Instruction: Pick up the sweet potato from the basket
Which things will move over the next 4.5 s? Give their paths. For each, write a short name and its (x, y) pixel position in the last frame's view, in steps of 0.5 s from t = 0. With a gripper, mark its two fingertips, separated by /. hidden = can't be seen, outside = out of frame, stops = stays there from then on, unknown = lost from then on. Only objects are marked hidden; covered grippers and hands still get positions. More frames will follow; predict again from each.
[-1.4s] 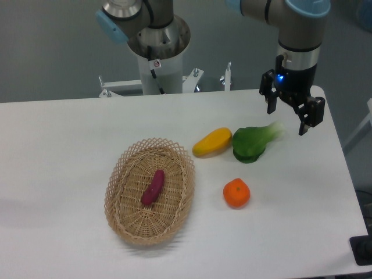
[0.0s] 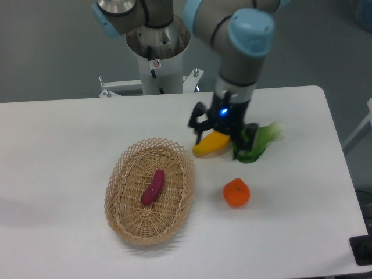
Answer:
purple sweet potato: (153, 187) (153, 187) (153, 187) (153, 187) (153, 187) (157, 188) (192, 183) (250, 174) (285, 172) (294, 174)
gripper: (234, 155)/(199, 142) (179, 186)/(149, 171) (168, 194)/(140, 181) (167, 194)/(140, 181) (161, 193)/(147, 186) (161, 193)/(152, 188) (189, 191)/(179, 186) (261, 177)/(249, 173) (300, 173)/(288, 169) (304, 177)/(292, 173)

